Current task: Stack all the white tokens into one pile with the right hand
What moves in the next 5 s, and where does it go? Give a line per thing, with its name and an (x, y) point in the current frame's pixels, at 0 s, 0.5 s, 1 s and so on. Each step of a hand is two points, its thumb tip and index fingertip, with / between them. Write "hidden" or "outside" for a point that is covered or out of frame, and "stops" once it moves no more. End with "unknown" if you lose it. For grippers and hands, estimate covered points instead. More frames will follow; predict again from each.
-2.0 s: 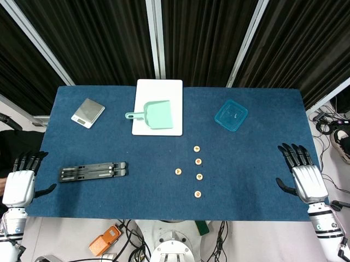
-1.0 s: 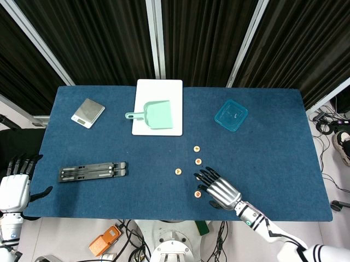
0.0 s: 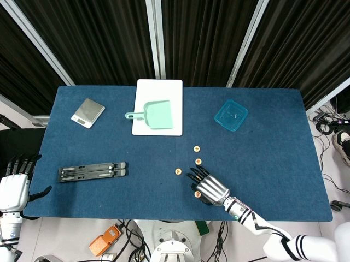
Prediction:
white round token: (197, 194) (191, 177) (183, 172) (179, 171) stops
white round token: hidden hidden hidden hidden hidden hidden (199, 177) (199, 177) (194, 174) (181, 169) (178, 170)
right robot hand: (199, 197)/(193, 189) (194, 181)/(188, 172) (185, 176)/(178, 166) (182, 175)/(175, 166) (181, 175)/(175, 165) (185, 175)/(178, 164) (199, 180)/(193, 170) (201, 180)/(195, 171) (196, 178)/(190, 169) (184, 174)/(177, 164) (180, 174)/(174, 165)

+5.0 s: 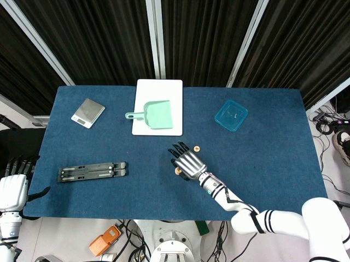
white round token: hidden hidden (198, 162) (198, 162) (198, 162) (190, 164) (179, 169) stops
right robot hand: (180, 174)/(174, 165) (180, 174)/(173, 164) (197, 167)/(192, 157) (200, 166)/(194, 156) (200, 166)/(195, 156) (193, 168)/(187, 158) (182, 173)/(175, 163) (181, 173)/(175, 163) (183, 171)/(176, 160) (194, 160)/(188, 149) (200, 154)/(195, 143)

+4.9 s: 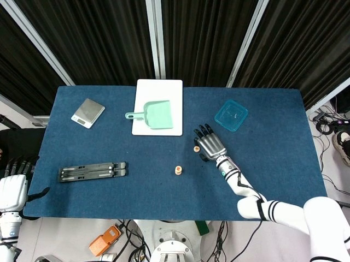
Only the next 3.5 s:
white round token: (196, 148) (196, 148) (193, 151) (186, 164) (180, 168) stops
left robot hand: (49, 188)/(38, 157) (49, 188)/(38, 158) (49, 187)/(39, 156) (50, 187)/(40, 157) (50, 188)/(39, 157) (49, 188)/(39, 157) (50, 187)/(40, 157) (55, 185)/(46, 154)
right robot hand: (200, 154)/(196, 143) (199, 153)/(194, 144) (195, 156)/(191, 145) (188, 168)/(182, 158) (183, 173)/(176, 162) (181, 173)/(174, 163) (182, 170)/(174, 159) (230, 159)/(224, 133)

